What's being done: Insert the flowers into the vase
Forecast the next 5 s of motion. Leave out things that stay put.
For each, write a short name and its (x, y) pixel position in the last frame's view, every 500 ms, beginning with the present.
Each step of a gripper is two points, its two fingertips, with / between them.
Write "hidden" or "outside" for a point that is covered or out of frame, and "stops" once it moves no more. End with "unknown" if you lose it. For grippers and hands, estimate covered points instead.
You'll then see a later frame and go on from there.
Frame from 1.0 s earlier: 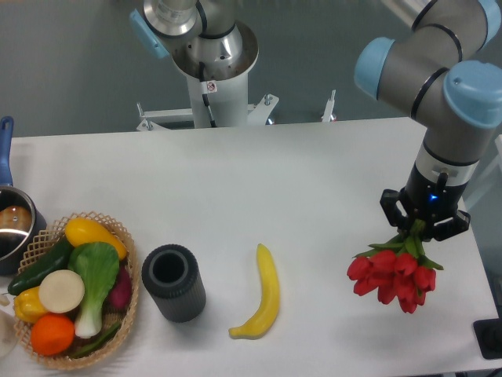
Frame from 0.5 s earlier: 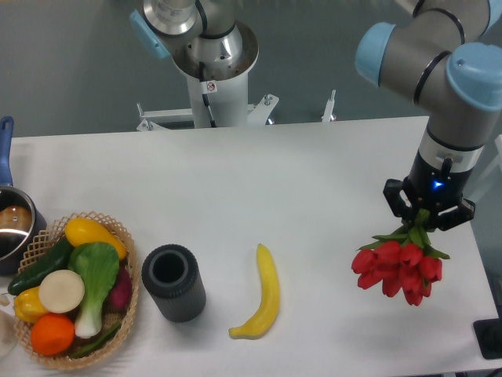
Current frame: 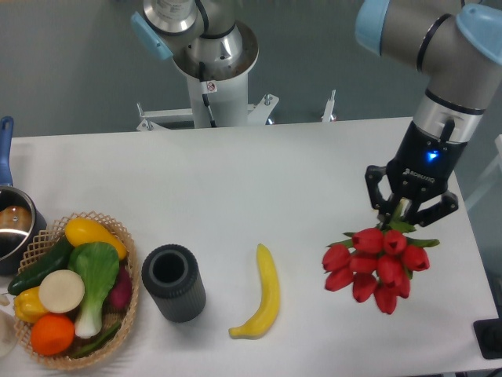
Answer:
red tulip bouquet: (378, 260) (323, 242) (268, 229) (213, 230) (174, 236) (165, 246) (164, 252) (162, 256) (158, 259) (154, 263) (153, 264)
gripper: (389, 234)/(389, 234) (341, 243)/(341, 243) (259, 220)/(257, 218) (216, 222)/(214, 220) (171, 249)/(169, 246) (168, 257)/(167, 254) (167, 261)/(164, 256) (171, 266)/(165, 253) (193, 284)/(166, 235) (206, 284)/(177, 238) (262, 263)/(225, 221)

